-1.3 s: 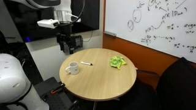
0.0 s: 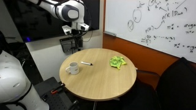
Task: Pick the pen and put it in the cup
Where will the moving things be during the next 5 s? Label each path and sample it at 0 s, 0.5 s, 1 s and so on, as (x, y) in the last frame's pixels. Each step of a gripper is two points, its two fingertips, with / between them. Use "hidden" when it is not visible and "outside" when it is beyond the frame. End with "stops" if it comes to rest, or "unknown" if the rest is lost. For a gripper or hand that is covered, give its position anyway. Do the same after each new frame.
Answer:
white marker pen with black cap: (87, 64) (87, 64) (87, 64) (87, 64) (87, 64) (87, 63) (88, 64) (89, 62) (86, 57) (81, 56) (77, 55)
gripper: (80, 51)/(77, 46) (84, 54)/(85, 50) (86, 58)/(87, 53) (85, 61)/(87, 57) (86, 63)/(87, 60) (87, 65)/(87, 63) (88, 64)/(89, 63) (89, 63)/(89, 62) (86, 58)/(87, 57) (83, 56)/(84, 56) (76, 55)/(77, 55)

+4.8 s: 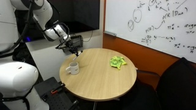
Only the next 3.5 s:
white marker pen with black cap: (77, 56) (77, 55) (76, 55) (75, 55) (73, 56) (74, 58) (74, 61) (75, 65)
gripper: (78, 56)/(79, 55) (77, 55)/(77, 55) (76, 55)/(77, 55) (75, 56)/(76, 56) (72, 56)/(74, 55) (74, 58)/(75, 58) (74, 61)/(76, 60) (68, 58)/(74, 57)

